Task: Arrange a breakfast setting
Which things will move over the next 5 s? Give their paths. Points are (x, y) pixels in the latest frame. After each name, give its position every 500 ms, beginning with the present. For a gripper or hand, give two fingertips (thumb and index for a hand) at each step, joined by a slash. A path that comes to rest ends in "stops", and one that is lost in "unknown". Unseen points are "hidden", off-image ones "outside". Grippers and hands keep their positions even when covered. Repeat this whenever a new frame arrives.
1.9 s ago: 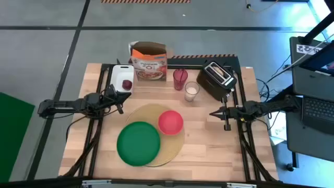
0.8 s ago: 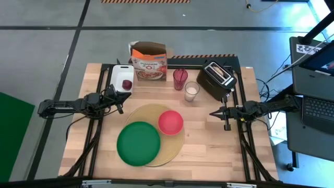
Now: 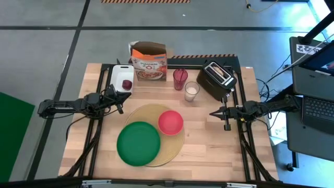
robot's left gripper: (132, 94)/(132, 94) (132, 93)/(132, 94) (132, 94)/(132, 94) (132, 94)/(132, 94) (132, 93)/(132, 94) (130, 90)/(130, 90) (123, 89)/(123, 89) (122, 83)/(122, 83) (124, 61)/(125, 61) (129, 64)/(129, 64) (127, 65)/(127, 65)
robot's right gripper: (210, 115)/(210, 114) (210, 115)/(210, 114) (210, 115)/(210, 114) (210, 115)/(210, 114) (210, 114)/(210, 114) (213, 112)/(213, 112) (214, 108)/(214, 108) (214, 106)/(215, 106) (214, 101)/(215, 100) (206, 103)/(206, 103) (195, 95)/(195, 95)

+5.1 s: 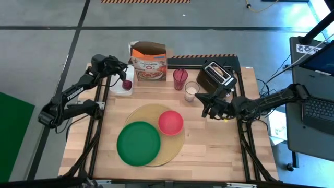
orange and white cereal box: (149, 62) (149, 62) (149, 62) (150, 62) (153, 62) (155, 63) (157, 63) stops
human hand: outside outside outside (93, 185)/(88, 180) (96, 185)/(92, 179) (100, 184)/(95, 179) (104, 184)/(100, 178) (108, 184)/(104, 177) (112, 183)/(109, 176) (117, 182)/(114, 175) (120, 181)/(118, 175)
robot's left gripper: (128, 65)/(128, 65) (130, 68)/(131, 70) (128, 64)/(134, 73) (129, 62)/(136, 72) (125, 58)/(133, 67) (134, 63)/(141, 73) (138, 71)/(143, 81) (142, 70)/(145, 81) (144, 69)/(148, 79) (148, 70)/(150, 80) (150, 71)/(152, 81)

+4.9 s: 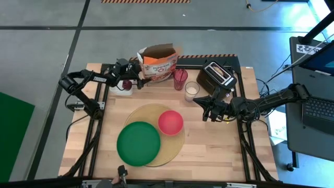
orange and white cereal box: (159, 63) (160, 64) (159, 63) (159, 63) (162, 63) (163, 63) (161, 59) (155, 62) (147, 79) (144, 93) (146, 98)
human hand: (120, 181)/(117, 175) (121, 181)/(118, 174) (120, 181)/(117, 173) (118, 181)/(116, 173) (115, 185)/(111, 178) (113, 186)/(110, 180) (108, 187)/(105, 182) outside outside outside outside
robot's left gripper: (149, 70)/(152, 80) (150, 72)/(152, 80) (150, 71)/(152, 79) (149, 71)/(152, 78) (147, 69)/(150, 77) (147, 68)/(149, 75) (145, 64)/(148, 71) (138, 64)/(140, 72) (127, 77)/(126, 87) (128, 87)/(125, 96) (130, 88)/(127, 97)
robot's right gripper: (193, 100)/(193, 99) (193, 100)/(193, 100) (193, 100)/(193, 100) (193, 100)/(193, 100) (193, 99)/(193, 99) (193, 99)/(193, 99) (193, 99)/(193, 99) (193, 99)/(193, 99) (193, 94)/(193, 94) stops

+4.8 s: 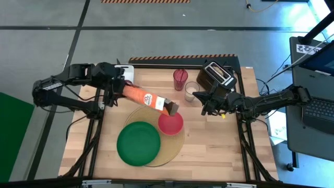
robot's left gripper: (130, 87)/(127, 96) (132, 91)/(128, 99) (133, 94)/(129, 102) (134, 92)/(129, 99) (139, 94)/(133, 100) (139, 98)/(133, 104) (140, 98)/(135, 103) (140, 99)/(135, 105) (139, 100)/(133, 105) (139, 98)/(133, 103) (141, 99)/(135, 103)
robot's right gripper: (192, 93)/(192, 93) (192, 94)/(192, 94) (192, 94)/(192, 94) (192, 94)/(192, 94) (192, 94)/(192, 94) (192, 94)/(192, 94) (187, 100)/(187, 99) (186, 95)/(186, 95) stops

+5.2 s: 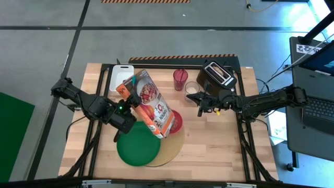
robot's left gripper: (140, 98)/(135, 102) (139, 100)/(133, 103) (136, 99)/(131, 103) (135, 102)/(129, 106) (134, 101)/(129, 105) (133, 99)/(128, 103) (134, 99)/(129, 102) (133, 100)/(128, 104) (133, 103)/(128, 106) (134, 96)/(129, 100) (134, 98)/(129, 103)

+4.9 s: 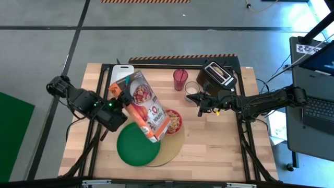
orange and white cereal box: (140, 105) (143, 101) (143, 103) (143, 105) (142, 102) (139, 102) (136, 99) (137, 98) (142, 98) (143, 95) (145, 92)
robot's left gripper: (133, 99)/(128, 103) (137, 95)/(131, 99) (137, 97)/(131, 101) (136, 98)/(131, 103) (137, 97)/(131, 101) (131, 98)/(126, 103) (125, 91)/(122, 98) (120, 92)/(119, 101) (124, 92)/(125, 101) stops
robot's right gripper: (186, 96)/(186, 96) (186, 96)/(186, 96) (186, 96)/(186, 96) (186, 96)/(186, 96) (186, 96)/(186, 96) (186, 98)/(186, 98) (183, 105)/(183, 105) (182, 103)/(182, 102) (183, 101)/(183, 100) (184, 99)/(184, 99) (185, 98)/(185, 98)

